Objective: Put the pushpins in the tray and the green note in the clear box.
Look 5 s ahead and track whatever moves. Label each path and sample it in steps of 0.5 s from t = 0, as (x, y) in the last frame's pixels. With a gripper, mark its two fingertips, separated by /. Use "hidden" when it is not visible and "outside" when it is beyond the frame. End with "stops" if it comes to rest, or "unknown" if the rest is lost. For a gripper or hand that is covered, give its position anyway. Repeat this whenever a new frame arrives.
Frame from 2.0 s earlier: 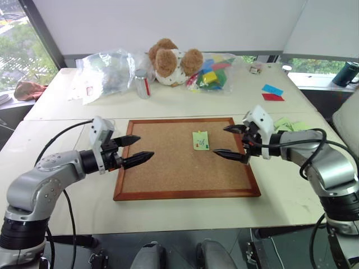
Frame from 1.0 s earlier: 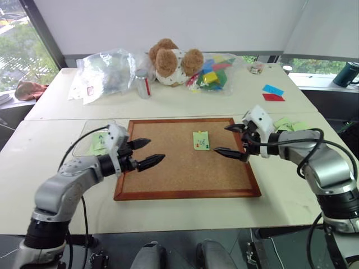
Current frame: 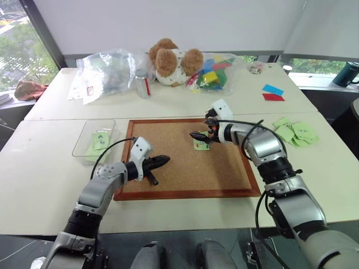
yellow pushpin: (199, 132) (199, 132) (198, 132) (225, 129) (247, 126) hidden (254, 141) hidden hidden hidden (254, 141)
green pushpin: (207, 146) (207, 146) (206, 146) (206, 146) (206, 146) (206, 146) (206, 146) hidden hidden (206, 146) (225, 121)
right gripper: (204, 122)/(190, 134) (202, 128)/(192, 136) (198, 131)/(196, 133) (225, 127)/(224, 129) (247, 125)/(246, 127) (252, 127)/(238, 133) (242, 112)/(225, 124) (214, 134)/(201, 146) (208, 140)/(201, 147) (205, 145)/(204, 146) (225, 120)/(224, 122)

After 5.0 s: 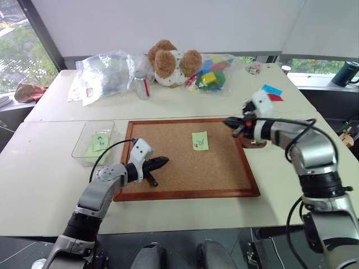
green pushpin: (225, 121) (248, 129) hidden hidden hidden hidden hidden hidden hidden hidden hidden
red pushpin: (197, 145) (197, 145) hidden hidden hidden (197, 146) (196, 142) (195, 140) (191, 147) (187, 148) (186, 146)
green note: (200, 141) (200, 141) (200, 141) (200, 141) (200, 141) (200, 141) (200, 137) (198, 133) (192, 138) (186, 139) (184, 138)
left gripper: (168, 158)/(169, 159) (168, 158)/(169, 159) (168, 158)/(169, 159) (168, 158)/(169, 159) (167, 158)/(169, 159) (167, 159)/(168, 160) (168, 159)/(169, 160) (174, 147)/(175, 148) (189, 130)/(187, 131) (200, 132)/(193, 134) (194, 134)/(192, 136)
right gripper: (225, 120)/(224, 122) (248, 128)/(247, 129) (227, 130)/(222, 136) (206, 133)/(198, 143) (196, 139)/(189, 147) (197, 143)/(192, 148) (196, 141)/(195, 143) (195, 139)/(194, 141) (190, 146)/(189, 148) (186, 147)/(185, 149) (186, 145)/(185, 146)

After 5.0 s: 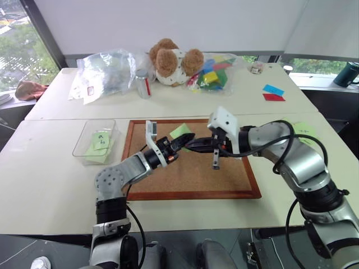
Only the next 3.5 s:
red pushpin: (186, 146) (189, 138) (192, 131) (238, 119) (247, 131) hidden hidden hidden
green note: (184, 137) (186, 142) (187, 147) (177, 137) (174, 134) (165, 131) (123, 123) (81, 115)
left gripper: (195, 134)/(192, 136) (191, 135)/(189, 137) (188, 136)/(186, 137) (177, 127)/(175, 128) (173, 124)/(172, 125) (164, 121)/(162, 123) (118, 113)/(118, 115) (72, 105)/(73, 108)
right gripper: (186, 145)/(185, 147) (189, 137)/(188, 139) (191, 130)/(190, 131) (237, 118)/(236, 120) (247, 129)/(244, 131) (247, 126)/(234, 134) (216, 128)/(210, 145) (186, 130)/(185, 156)

